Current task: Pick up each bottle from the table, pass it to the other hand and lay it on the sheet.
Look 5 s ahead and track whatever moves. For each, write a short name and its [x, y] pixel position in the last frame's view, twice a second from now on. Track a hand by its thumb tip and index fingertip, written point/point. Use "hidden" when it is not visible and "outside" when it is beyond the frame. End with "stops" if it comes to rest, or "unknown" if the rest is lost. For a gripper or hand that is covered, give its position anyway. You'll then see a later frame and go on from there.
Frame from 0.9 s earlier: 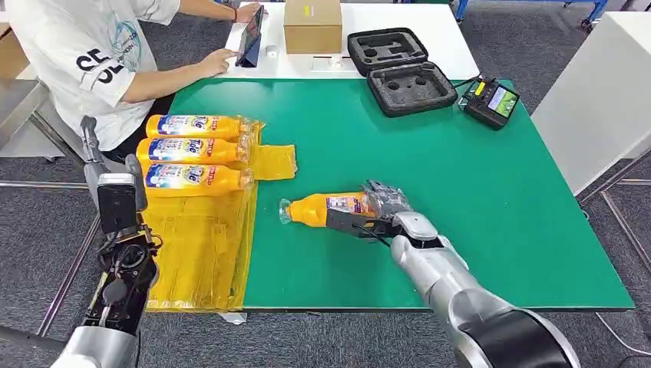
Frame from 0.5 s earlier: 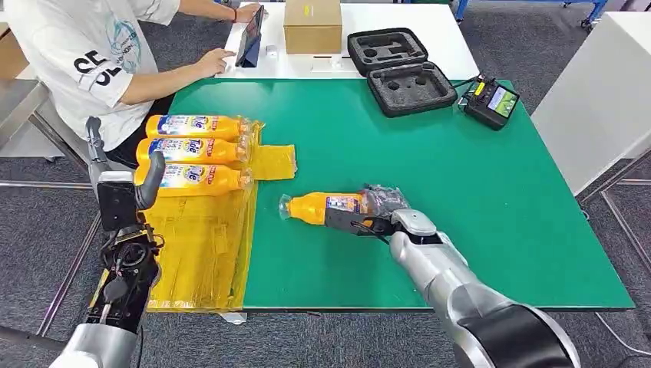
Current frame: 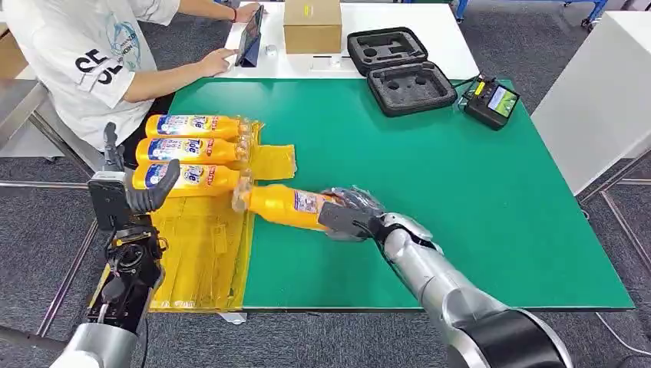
orange detergent bottle: [296, 207] [308, 138] [285, 172] [279, 183] [274, 187] [266, 190] [258, 193] [261, 200] [248, 192] [213, 178] [212, 203]
left robot hand: [175, 162]/[111, 124] [194, 189]/[167, 159] [222, 201]/[200, 155] [252, 222]/[235, 174] [272, 231]/[257, 182] [276, 216]/[260, 166] [280, 201]/[262, 149] [281, 207]/[252, 168] [272, 196]/[234, 161] [236, 190]/[201, 153] [227, 225]/[225, 181]
right robot hand: [328, 233]/[327, 191] [312, 183]/[337, 140] [300, 216]/[316, 172] [294, 226]/[309, 181] [287, 230]/[305, 187] [277, 235]/[298, 193] [267, 240]/[292, 200] [271, 245]/[294, 199] [277, 233]/[299, 167] [335, 210]/[338, 138] [352, 204]/[376, 132]

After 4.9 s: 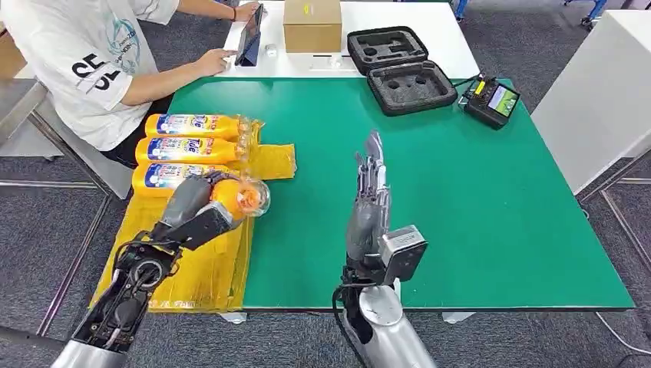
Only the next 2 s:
orange detergent bottle: [217, 198] [194, 223] [197, 230] [200, 238] [202, 244]
left robot hand: [230, 221]/[226, 175] [216, 244]/[221, 204] [223, 253]/[231, 209] [230, 263]/[240, 213] [236, 270]/[248, 217]
right robot hand: [357, 206]/[373, 133] [334, 193]/[388, 127] [327, 192]/[382, 128] [321, 190]/[377, 129] [315, 189]/[373, 130]

